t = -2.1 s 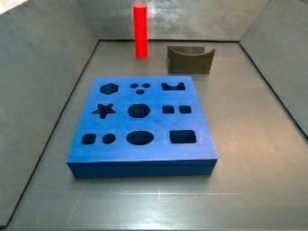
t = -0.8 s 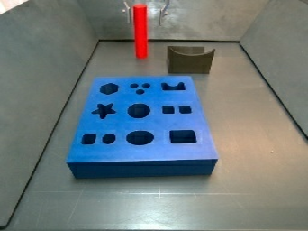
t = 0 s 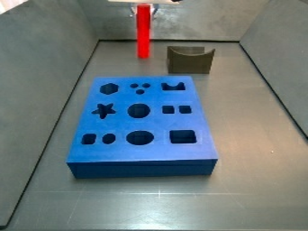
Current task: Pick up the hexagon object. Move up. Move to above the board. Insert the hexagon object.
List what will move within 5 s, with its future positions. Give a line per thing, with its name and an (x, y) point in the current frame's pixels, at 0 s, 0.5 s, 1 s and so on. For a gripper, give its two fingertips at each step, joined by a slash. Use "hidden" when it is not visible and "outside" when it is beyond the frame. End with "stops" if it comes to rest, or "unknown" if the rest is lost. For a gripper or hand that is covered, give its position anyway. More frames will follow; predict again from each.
red hexagonal peg: (143, 31) (142, 31) (142, 22) (143, 6) (143, 2) hidden hidden hidden (142, 1) (142, 3) (134, 8)
gripper: (151, 29)/(138, 28) (149, 29)/(137, 28) (150, 20)/(138, 20) (150, 2)/(137, 2) outside outside outside outside outside outside outside

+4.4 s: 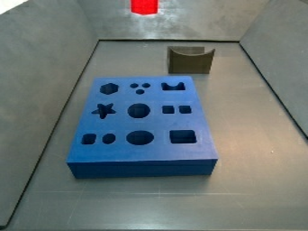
red hexagonal peg: (144, 2) (136, 7) (128, 12) (104, 28) (94, 47) (94, 51) (101, 51) (104, 51) (107, 50) (114, 46) (115, 50)
gripper: outside outside outside (116, 26)/(95, 26) (101, 48)/(81, 48) (106, 50)/(85, 50) (113, 51)/(93, 51) (114, 50)/(94, 50) (115, 53)/(95, 52) (124, 46)/(105, 46) (119, 48)/(100, 46)

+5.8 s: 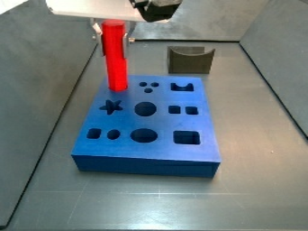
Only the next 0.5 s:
red hexagonal peg: (116, 56) (116, 65)
gripper: (126, 57)/(108, 56) (126, 67)/(109, 65)

